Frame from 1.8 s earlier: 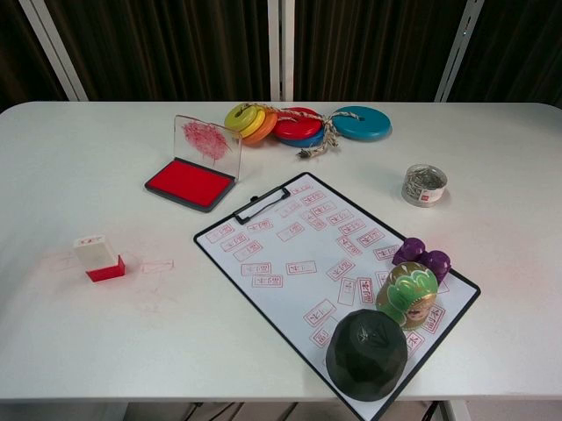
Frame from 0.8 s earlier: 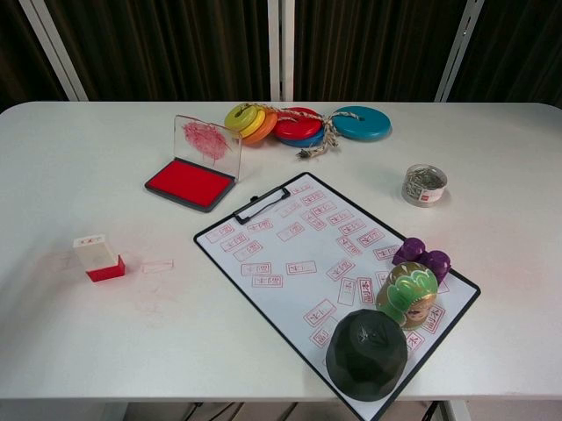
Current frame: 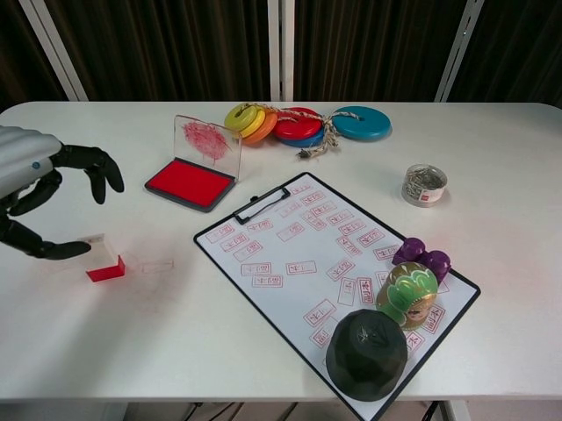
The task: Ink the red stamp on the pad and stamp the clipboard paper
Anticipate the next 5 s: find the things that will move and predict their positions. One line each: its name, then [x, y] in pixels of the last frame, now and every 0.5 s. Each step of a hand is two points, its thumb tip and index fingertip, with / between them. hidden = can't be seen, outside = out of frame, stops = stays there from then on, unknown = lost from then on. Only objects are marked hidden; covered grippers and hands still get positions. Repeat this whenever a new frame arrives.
white and red stamp: [100, 259] [100, 259] [99, 258] [97, 257] [99, 256] [99, 254] [99, 253] [101, 252] [106, 242] [132, 203] [197, 161]
silver and black robot hand: [89, 247]/[120, 189] [108, 259]/[129, 215] [95, 256]/[114, 215] [85, 255]/[102, 217] [93, 253]/[107, 223] [96, 252]/[108, 227] [95, 254]/[106, 230] [99, 252]/[108, 233] [107, 241]/[113, 225] [132, 199]/[135, 183] [199, 157]/[202, 142]

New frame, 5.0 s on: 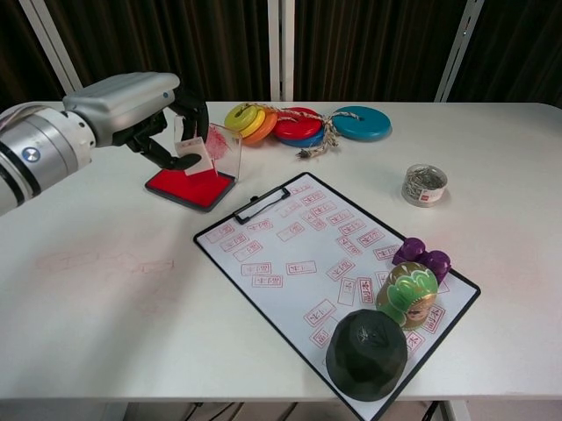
white and red stamp: [197, 161] [190, 164] [189, 169] [190, 171] [203, 166] [249, 180] [284, 222] [285, 237] [284, 241] stops
silver and black robot hand: [199, 157]/[202, 142] [192, 160]/[195, 146] [194, 165]/[195, 152] [196, 168]/[197, 154] [207, 161]/[208, 147] [254, 175]/[257, 158] [292, 221]/[296, 203] [293, 237]/[298, 220] [292, 242]/[298, 225] [291, 243]/[296, 225] [287, 242]/[292, 224]

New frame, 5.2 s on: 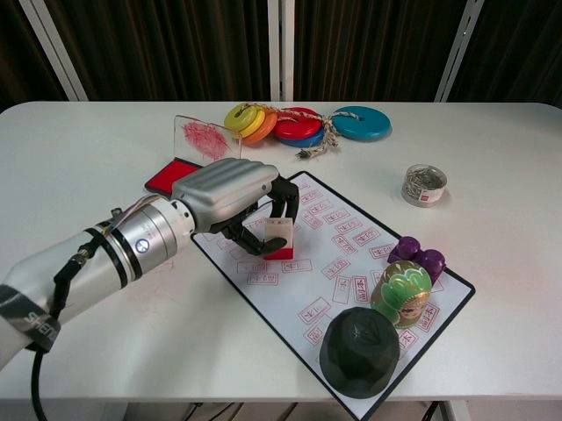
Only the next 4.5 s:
white and red stamp: [278, 239] [282, 204] [164, 192] [102, 209] [92, 235] [92, 245] [91, 246] [99, 242] stops
silver and black robot hand: [284, 241]/[290, 223] [288, 203]/[292, 183] [168, 189]/[170, 171] [105, 208]/[107, 191] [94, 235]/[97, 219] [94, 246]/[97, 229] [91, 246]/[97, 230] [90, 240]/[106, 224] [65, 227]/[86, 183] [28, 204]/[53, 124]

